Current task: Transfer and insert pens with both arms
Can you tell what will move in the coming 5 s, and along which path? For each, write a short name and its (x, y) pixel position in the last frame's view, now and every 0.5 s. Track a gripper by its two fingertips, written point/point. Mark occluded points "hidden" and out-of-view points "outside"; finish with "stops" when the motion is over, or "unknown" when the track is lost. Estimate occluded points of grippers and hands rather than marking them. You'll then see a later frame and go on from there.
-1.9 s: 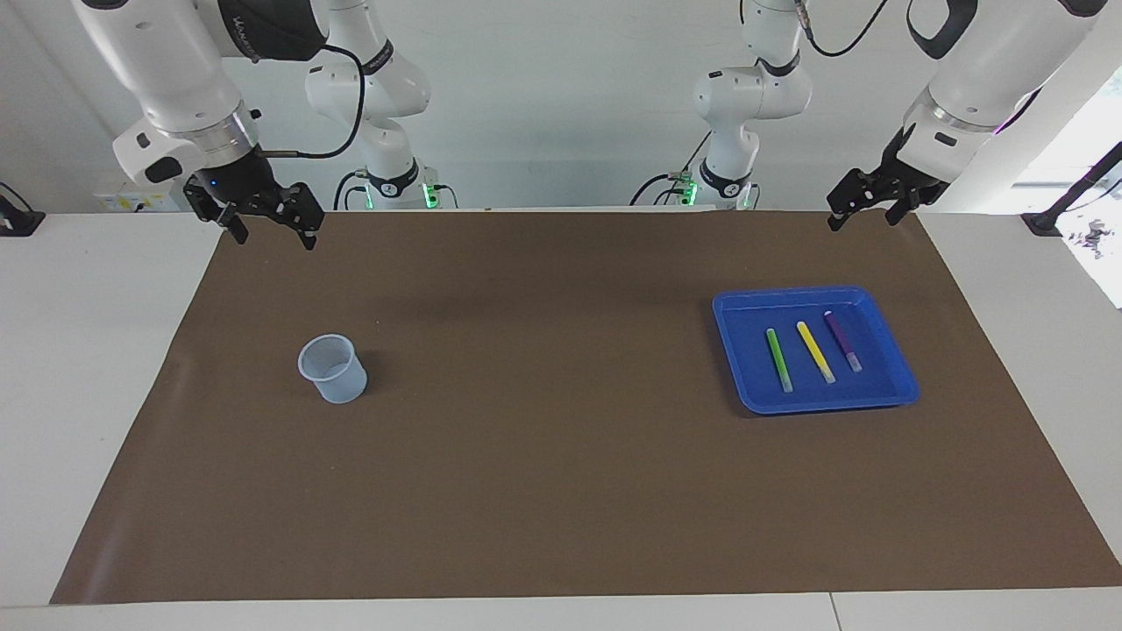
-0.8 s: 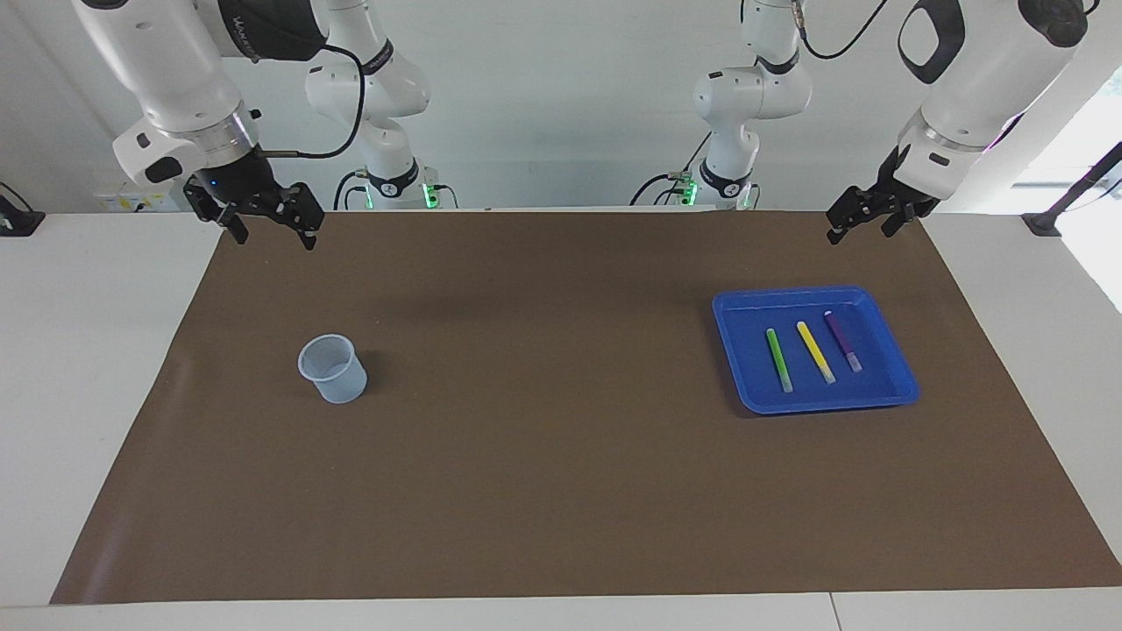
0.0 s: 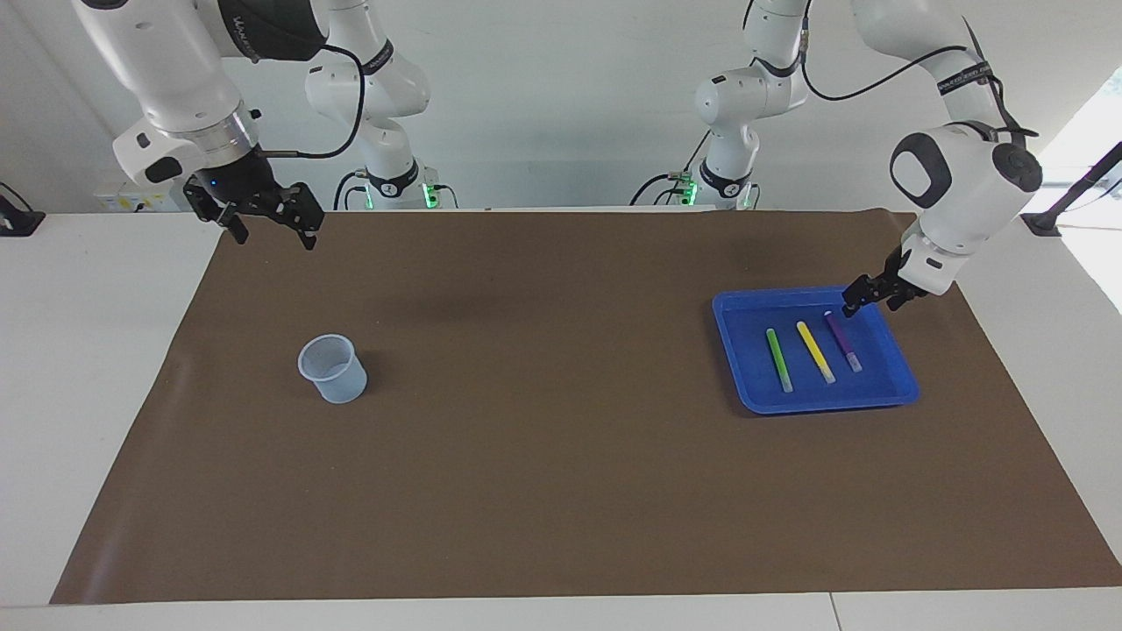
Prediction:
purple pen: (843, 342) (843, 342) (843, 342) (844, 342) (845, 342) (858, 332) (831, 314) (775, 293) (732, 274) (674, 264) (640, 255)
robot's left gripper: (850, 314)/(892, 308) (843, 347)/(877, 340) (842, 352)/(869, 348) (840, 354)/(860, 351) (847, 354)/(854, 352) (856, 348)/(863, 346) (840, 328)/(846, 324) (780, 305)/(782, 299) (745, 287)/(744, 280) (678, 280)/(676, 272) (644, 265)/(641, 257)
robot's right gripper: (245, 238)/(309, 244) (245, 238)/(309, 244) (245, 238)/(309, 244) (245, 238)/(309, 244) (245, 238)/(309, 244) (245, 238)/(309, 244) (245, 238)/(309, 244) (278, 237)/(340, 239) (412, 231)/(467, 225) (525, 214)/(574, 201) (573, 243)/(625, 230)

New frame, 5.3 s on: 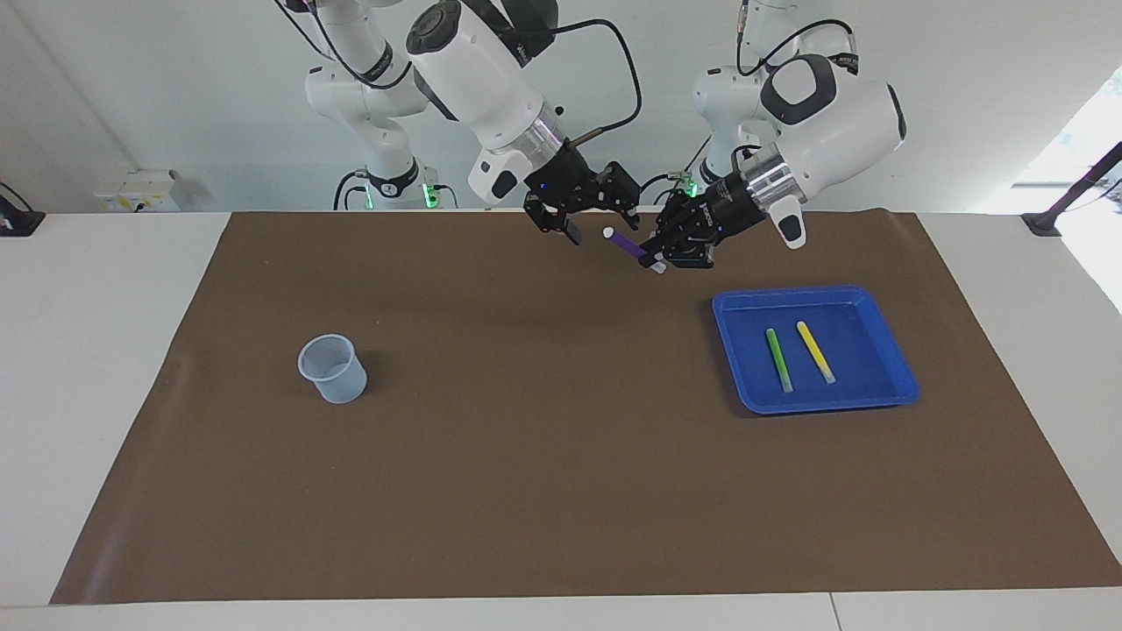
purple pen: (635, 251) (631, 254) (632, 255) (629, 258) (593, 267) (478, 297) (364, 315) (302, 330) (309, 349) (323, 363) (324, 365)
robot's left gripper: (642, 263)/(640, 255) (638, 266)/(636, 258) (638, 267)/(636, 259) (643, 267)/(640, 259) (649, 279)/(636, 244) (674, 289)/(653, 243) (700, 298)/(678, 255) (716, 294)/(716, 260) (745, 293)/(756, 261) (780, 295)/(798, 266) (800, 293)/(833, 277)
robot's right gripper: (582, 240)/(635, 225) (589, 242)/(641, 226) (606, 246)/(634, 237) (615, 246)/(625, 243) (577, 258)/(587, 256) (461, 289)/(471, 287) (343, 307)/(355, 306) (283, 323)/(294, 322) (295, 341)/(306, 340) (302, 356)/(320, 355) (267, 344)/(325, 341)

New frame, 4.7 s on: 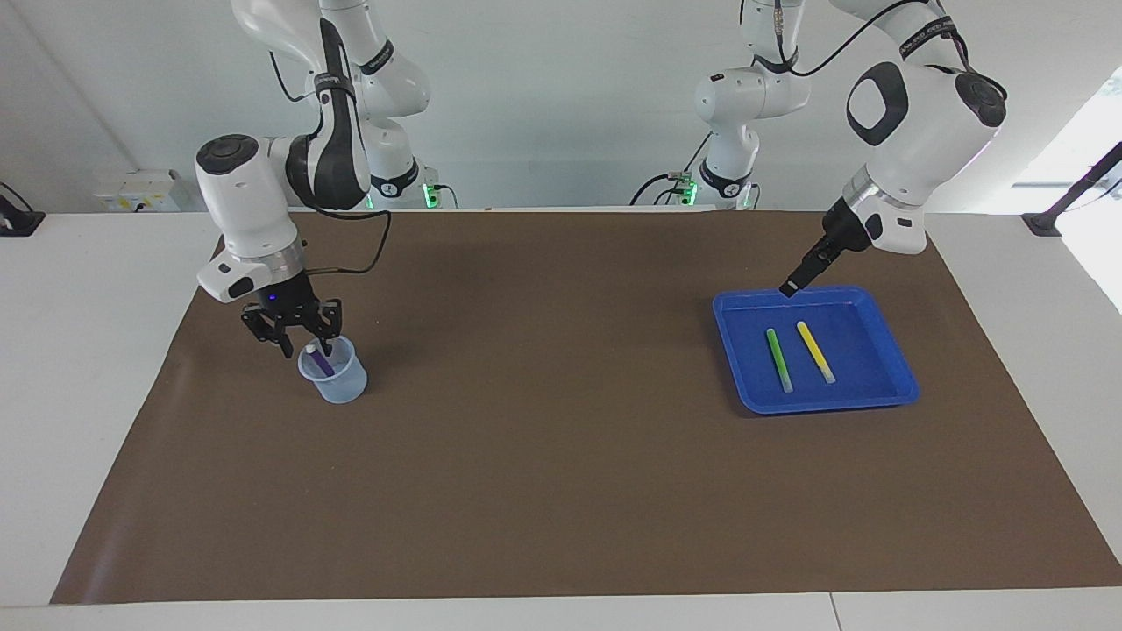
yellow pen: (815, 352) (815, 352) (815, 352) (815, 352) (815, 352) (815, 352) (817, 352) (820, 352) (834, 332) (790, 287) (717, 249)
robot's left gripper: (787, 293)/(809, 268) (814, 302)/(851, 290) (814, 336)/(854, 328) (805, 347)/(839, 342) (805, 351)/(839, 347) (806, 354)/(834, 351) (813, 355)/(822, 355) (816, 356)/(824, 355) (830, 336)/(838, 335) (788, 290)/(792, 285) (703, 248)/(704, 241)
robot's right gripper: (291, 355)/(326, 353) (255, 329)/(314, 329) (232, 289)/(296, 290) (239, 252)/(303, 254) (251, 251)/(315, 254) (250, 252)/(314, 254) (254, 252)/(317, 254) (245, 251)/(308, 254) (241, 242)/(305, 245) (241, 235)/(306, 238) (302, 238)/(363, 233)

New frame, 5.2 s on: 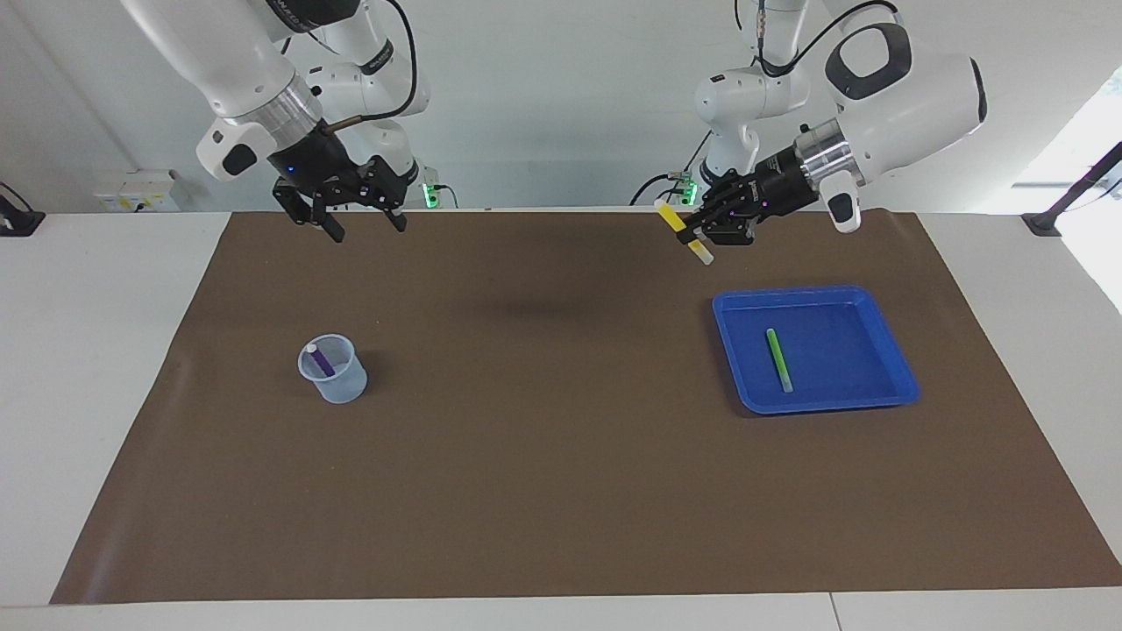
yellow pen: (684, 231) (606, 233) (586, 233) (590, 236) (593, 238) (594, 240) (594, 240) (576, 256) (500, 296) (384, 330) (335, 343)
robot's left gripper: (680, 238)/(679, 230) (602, 239)/(599, 231) (585, 240)/(581, 232) (591, 244)/(586, 236) (594, 246)/(589, 238) (596, 248)/(590, 239) (597, 248)/(591, 240) (609, 257)/(586, 224) (637, 269)/(603, 226) (684, 285)/(654, 242) (720, 291)/(700, 251)
robot's right gripper: (345, 236)/(402, 226) (467, 227)/(523, 212) (520, 233)/(575, 216) (536, 229)/(590, 210) (543, 231)/(597, 210) (565, 231)/(589, 221) (575, 229)/(586, 225) (568, 238)/(579, 234) (482, 293)/(493, 290) (348, 319)/(360, 317) (319, 329)/(331, 327)

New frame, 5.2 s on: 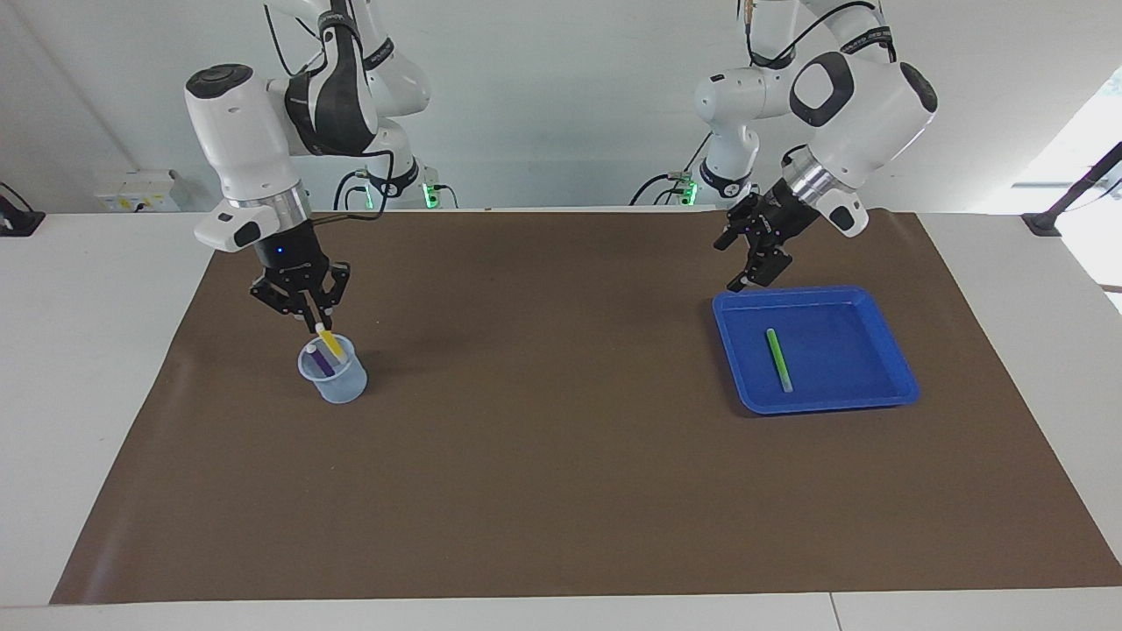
yellow pen: (331, 344) (328, 347) (334, 353) (339, 355) (342, 355) (333, 371) stops
green pen: (778, 359) (778, 359) (778, 359) (778, 359) (778, 359) (778, 359) (778, 359) (781, 359) (789, 358) (794, 350) (780, 329)
robot's left gripper: (731, 289)/(717, 251) (772, 297)/(774, 265) (774, 333)/(801, 313) (770, 347)/(809, 340) (761, 355)/(796, 351) (765, 359)/(793, 357) (769, 363)/(795, 362) (777, 364)/(785, 363) (783, 363)/(791, 362) (789, 358)/(797, 357) (785, 336)/(790, 332)
robot's right gripper: (316, 330)/(327, 327) (312, 331)/(323, 329) (321, 342)/(332, 340) (328, 346)/(338, 345) (327, 346)/(342, 344) (300, 337)/(355, 331) (278, 307)/(339, 301) (247, 275)/(313, 273) (245, 270)/(311, 269) stops

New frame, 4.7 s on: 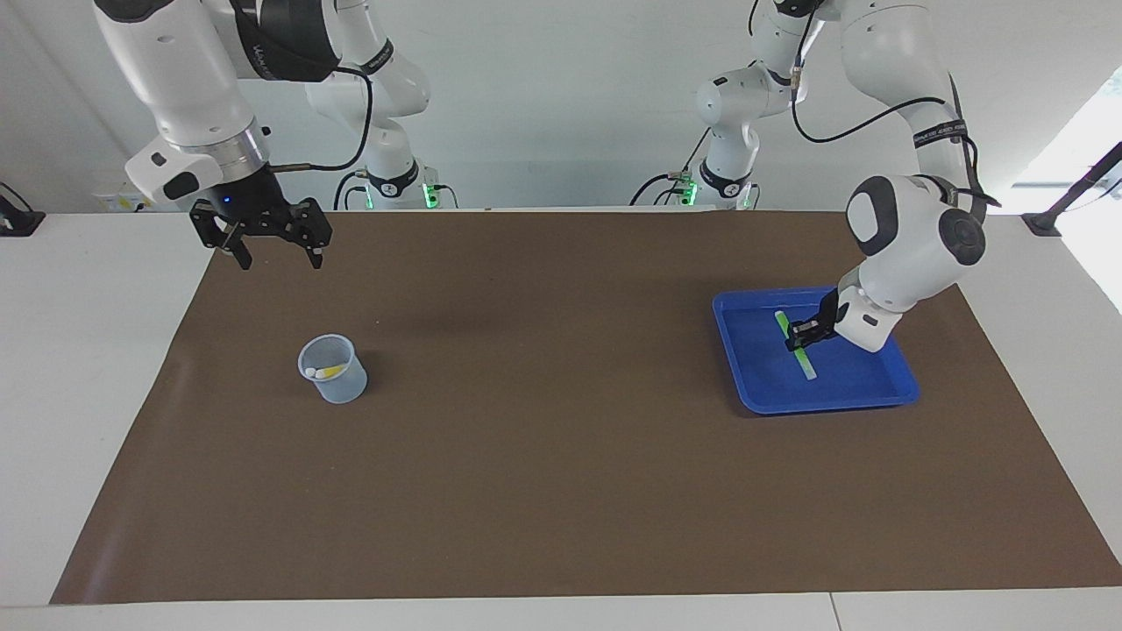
green pen: (796, 345) (764, 313) (720, 271) (634, 247) (593, 236) (587, 234) (589, 236) (587, 235) (586, 236) (516, 281) (376, 316)
robot's left gripper: (791, 348)/(798, 347) (765, 320)/(767, 314) (719, 278)/(717, 270) (630, 250)/(628, 242) (588, 240)/(586, 232) (586, 241)/(584, 233) (588, 242)/(586, 235) (589, 243)/(586, 235) (592, 247)/(586, 233) (624, 270)/(605, 228) (688, 300)/(670, 263)
robot's right gripper: (249, 264)/(315, 263) (263, 264)/(329, 261) (397, 249)/(454, 240) (516, 219)/(570, 203) (550, 220)/(606, 202) (543, 230)/(600, 213) (550, 225)/(604, 208) (572, 227)/(586, 222) (572, 227)/(584, 224) (501, 274)/(512, 271) (360, 309)/(373, 307)

